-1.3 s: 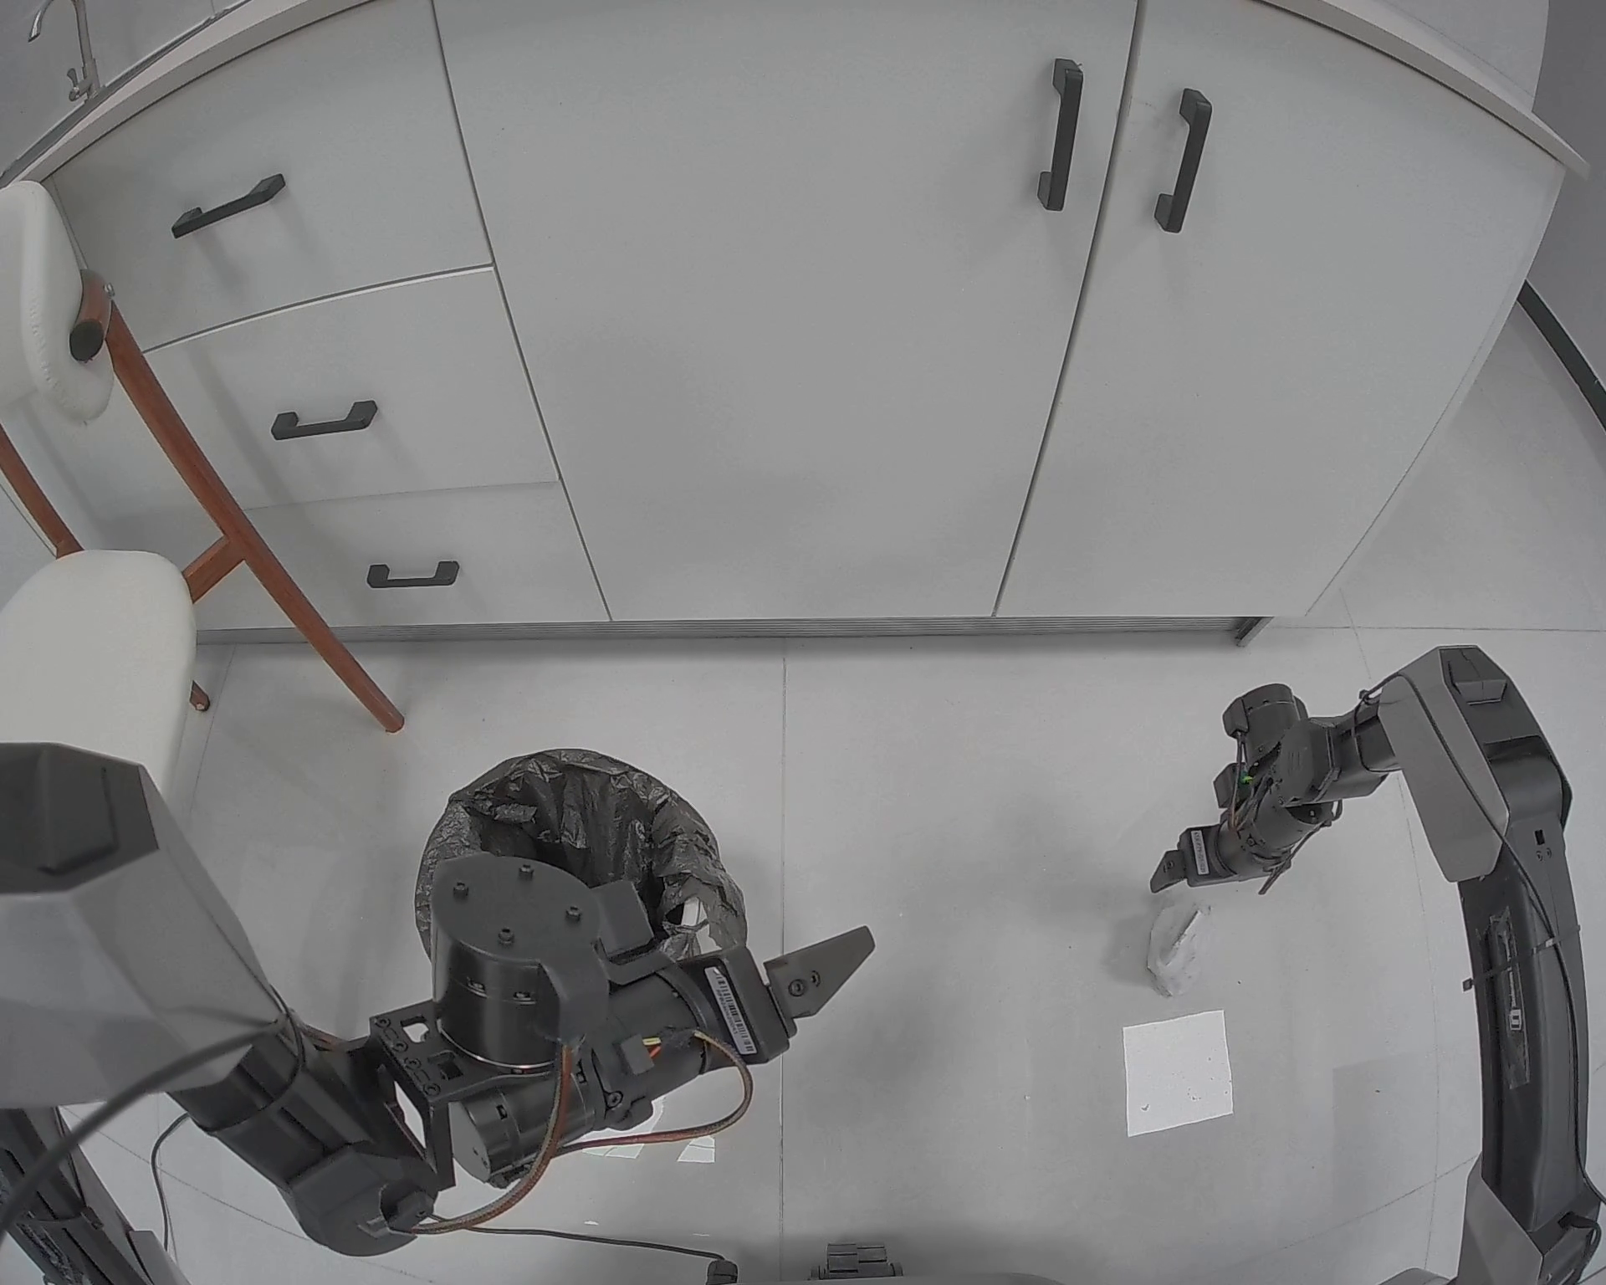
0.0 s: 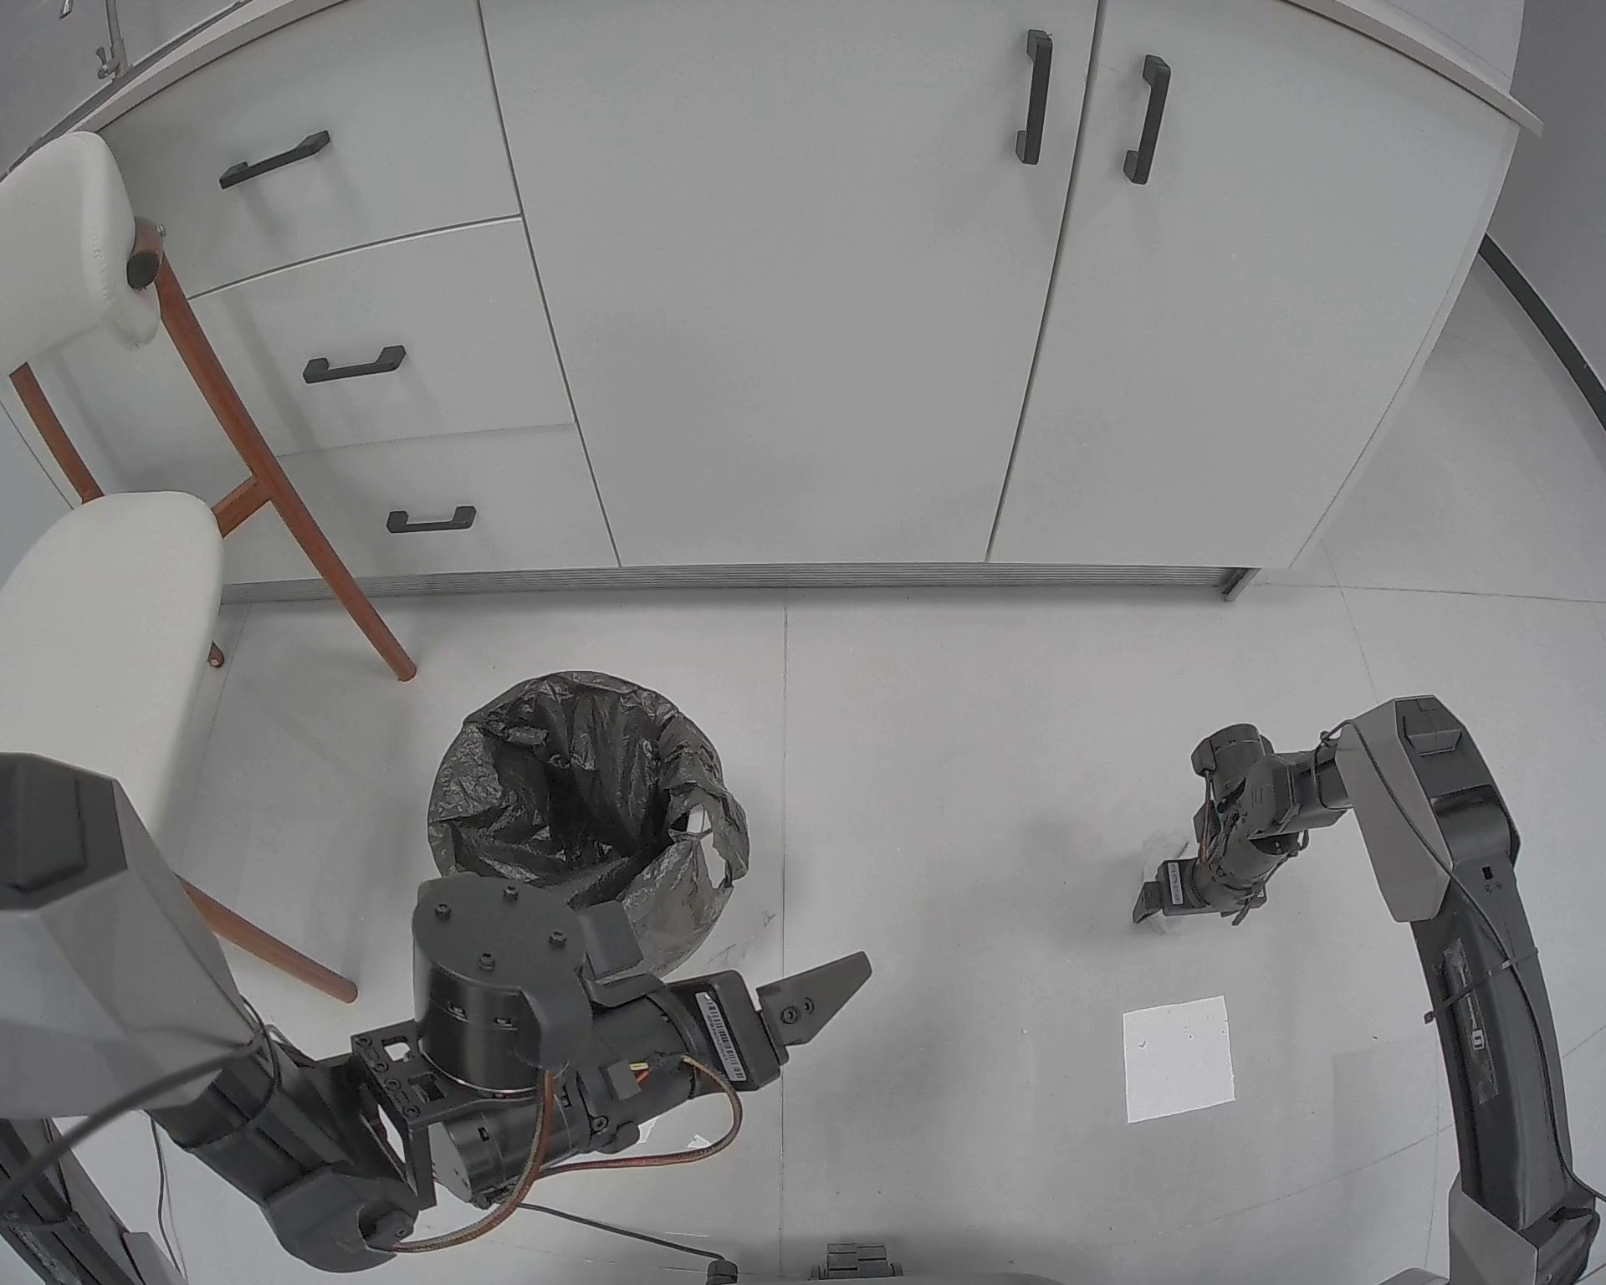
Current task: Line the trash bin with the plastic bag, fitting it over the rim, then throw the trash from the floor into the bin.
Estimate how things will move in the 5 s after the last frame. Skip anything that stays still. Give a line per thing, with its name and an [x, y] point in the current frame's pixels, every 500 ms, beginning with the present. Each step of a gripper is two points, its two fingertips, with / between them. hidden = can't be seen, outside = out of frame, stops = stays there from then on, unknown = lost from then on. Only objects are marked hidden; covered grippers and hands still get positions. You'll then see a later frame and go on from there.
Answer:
crumpled white trash: [1172, 881] [1172, 881] [1172, 881] [1172, 881] [1172, 881] [1173, 880] [1176, 879] [1118, 800] [1019, 669] [945, 651] [855, 683]
robot's left gripper: [714, 993]/[840, 966] [709, 995]/[835, 969] [703, 998]/[829, 973] [701, 1003]/[827, 978] [701, 1002]/[826, 978] [700, 1001]/[826, 977] [700, 1000]/[826, 976] [694, 1001]/[820, 977] [640, 1005]/[757, 985] [614, 1001]/[725, 983] [607, 1004]/[716, 986]
robot's right gripper: [1137, 910]/[1216, 906] [1120, 887]/[1201, 885] [1113, 789]/[1192, 781] [1150, 829]/[1228, 817] [1148, 856]/[1225, 843] [1138, 864]/[1211, 852] [1175, 867]/[1180, 867] [1154, 783]/[1159, 782] [1029, 645]/[1035, 644] [963, 651]/[970, 649] [868, 682]/[875, 679]

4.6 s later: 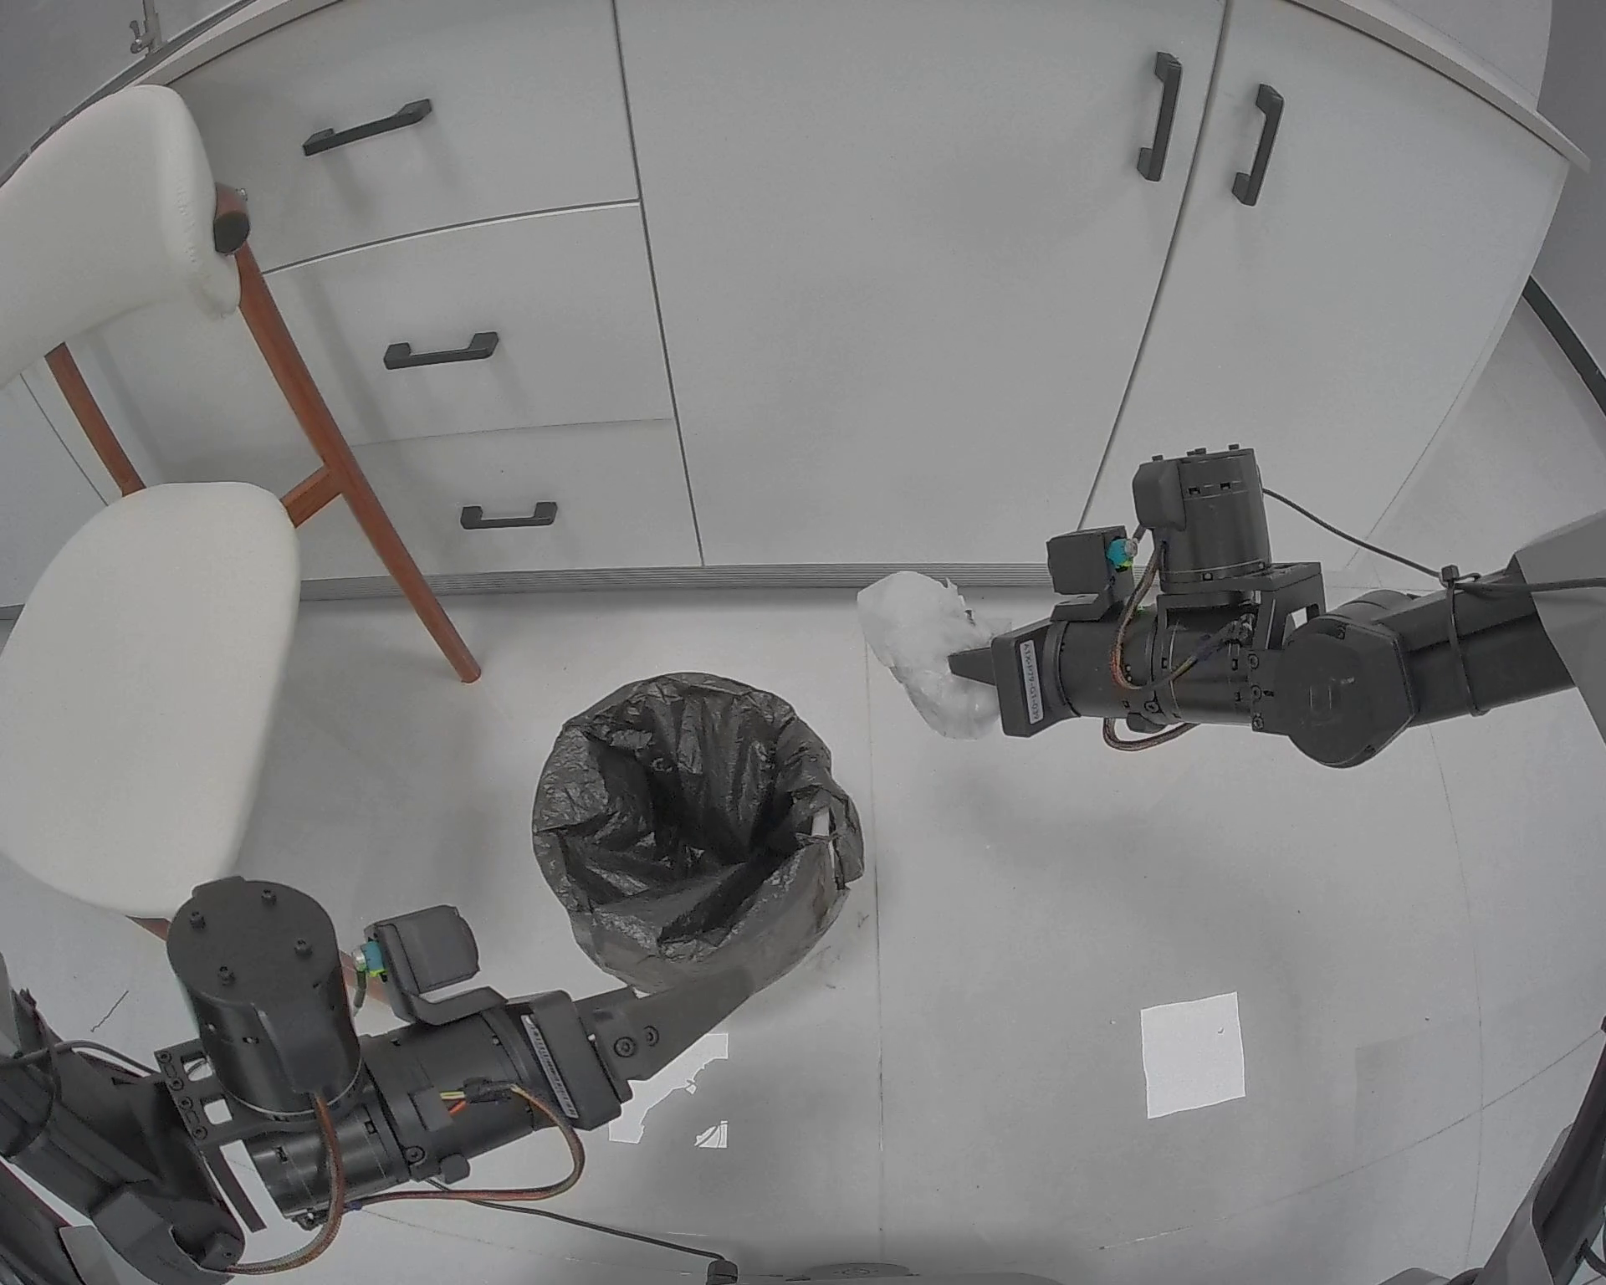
crumpled white trash: [931, 653] [836, 690] [768, 715] [751, 792] [734, 868] [730, 883] stops
robot's left gripper: [612, 1000]/[723, 981] [605, 1004]/[715, 986] [599, 1001]/[713, 993] [600, 1004]/[713, 996] [595, 1010]/[708, 1002] [440, 858]/[559, 880] [176, 781]/[303, 813] [68, 941]/[194, 1011] [3, 1080]/[127, 1138] outside/[88, 1076] outside/[89, 1075]
robot's right gripper: [950, 651]/[956, 649] [854, 688]/[861, 685] [783, 715]/[790, 711] [695, 755]/[766, 716] [684, 761]/[784, 705] [854, 678]/[977, 638] [1319, 561]/[1429, 562] [1550, 716]/outside [1549, 1032]/outside [1477, 1135]/[1570, 1028] [1501, 1092]/[1590, 1018]

